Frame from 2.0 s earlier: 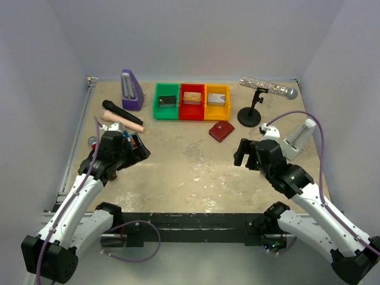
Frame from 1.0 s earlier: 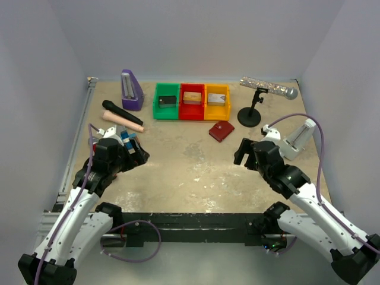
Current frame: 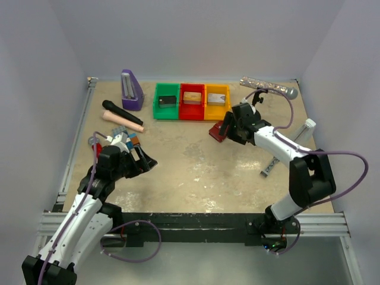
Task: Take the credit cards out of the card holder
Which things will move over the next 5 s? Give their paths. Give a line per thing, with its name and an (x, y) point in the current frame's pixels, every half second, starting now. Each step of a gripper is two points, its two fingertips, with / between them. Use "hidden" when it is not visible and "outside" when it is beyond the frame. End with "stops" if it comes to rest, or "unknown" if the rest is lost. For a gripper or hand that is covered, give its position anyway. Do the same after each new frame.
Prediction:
robot's left gripper: (142, 167)/(156, 162) (143, 166)/(156, 160) (145, 165)/(157, 158) (148, 162)/(159, 156) (179, 145)/(190, 142) (201, 135)/(207, 133) (205, 130)/(211, 129) (206, 129)/(212, 127) (208, 131)/(213, 130) (210, 131)/(213, 130) (212, 131)/(212, 131)
robot's right gripper: (220, 134)/(234, 139) (216, 129)/(227, 135) (221, 133)/(228, 137) (223, 136)/(233, 139) (222, 140)/(236, 144) (222, 159)/(236, 160) (225, 163)/(238, 164) stops

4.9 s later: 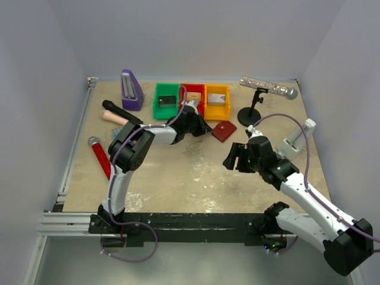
red card holder: (224, 131) (219, 139) (207, 156) (201, 166) (201, 166) (200, 166) (198, 166) (195, 167) stops
robot's left gripper: (212, 131)/(212, 130) (206, 140)/(206, 140) (192, 159)/(192, 159) (176, 157)/(190, 156) (185, 178)/(185, 178) (188, 185)/(188, 185) (194, 181)/(194, 181) (193, 169)/(193, 169) (167, 171)/(174, 170) (180, 184)/(180, 184) (185, 188)/(185, 188)
robot's right gripper: (224, 163)/(237, 164) (224, 163)/(238, 164) (221, 165)/(234, 165) (218, 171)/(231, 170) (211, 167)/(222, 167) (207, 162)/(217, 164) (202, 166)/(211, 167) (200, 173)/(210, 174) (200, 156)/(208, 155) (199, 159)/(202, 158) (200, 155)/(202, 155)

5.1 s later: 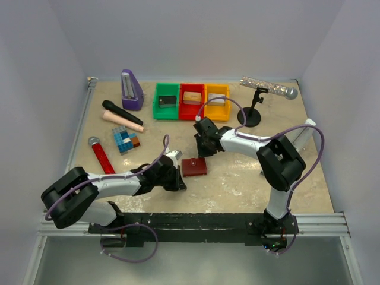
robot's left gripper: (186, 187)/(186, 187) (187, 182)/(187, 182) (186, 177)/(186, 177) (186, 170)/(186, 170) (183, 168)/(183, 168) (172, 170)/(181, 168) (183, 169)/(185, 169) (183, 172)/(184, 172) (184, 173)/(185, 173) (184, 173)/(185, 173) (176, 172)/(181, 171)
robot's right gripper: (199, 156)/(202, 156) (203, 163)/(205, 163) (204, 171)/(206, 171) (204, 173)/(207, 173) (208, 176)/(212, 175) (199, 174)/(215, 174) (194, 176)/(203, 178) (195, 178)/(202, 179) (195, 178)/(201, 179) (197, 179)/(199, 180) (199, 179)/(199, 179)

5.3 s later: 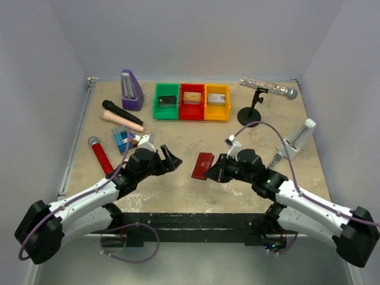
red card holder: (203, 166) (199, 170) (194, 175) (190, 178) (187, 178) (186, 179) (187, 181) (183, 173) (178, 167) stops
robot's left gripper: (167, 164)/(181, 161) (172, 155)/(180, 157) (182, 161)/(186, 168) (185, 163)/(185, 172) (185, 167)/(183, 171) (184, 169)/(183, 171) (185, 172)/(184, 173) (182, 164)/(183, 165) (173, 158)/(176, 158) stops
robot's right gripper: (204, 174)/(204, 174) (207, 178)/(207, 178) (203, 184)/(203, 184) (198, 187)/(198, 187) (198, 186)/(198, 186) (197, 185)/(197, 185) (198, 186)/(204, 177) (201, 172)/(212, 163) (192, 166)/(206, 157) (182, 168)/(196, 159) (176, 168)/(189, 160)

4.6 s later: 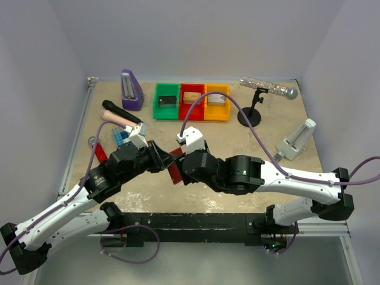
robot's right gripper: (180, 168)/(194, 159) (177, 167)/(189, 159) (181, 165)/(190, 159) (182, 165)/(189, 160) (184, 163)/(187, 161) (183, 164)/(185, 162) (184, 166)/(184, 166) (185, 164)/(185, 164) (185, 163)/(185, 163) (195, 158)/(195, 158) (200, 157)/(208, 152)

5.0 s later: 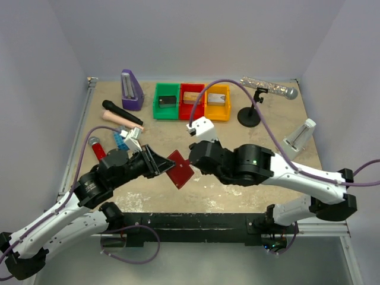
red card holder: (179, 169) (184, 170) (188, 175) (187, 182) (185, 183) (183, 183) (182, 184) (184, 185) (205, 169) (204, 168) (199, 170)
robot's left gripper: (173, 163)/(175, 162) (176, 159)/(177, 160) (187, 166)/(187, 167) (183, 174)/(182, 176) (182, 173)/(180, 176) (181, 173)/(179, 176) (181, 173)/(179, 176) (187, 163)/(176, 178) (178, 136)/(181, 143) (166, 156)/(175, 154) (182, 167)/(189, 169)
robot's right gripper: (200, 157)/(208, 152) (188, 181)/(194, 172) (200, 174)/(204, 168) (198, 178)/(203, 171) (193, 183)/(197, 174) (190, 183)/(194, 175) (184, 185)/(186, 180) (186, 185)/(187, 183) (208, 169)/(210, 167) (211, 167)/(214, 166) (207, 170)/(210, 169)

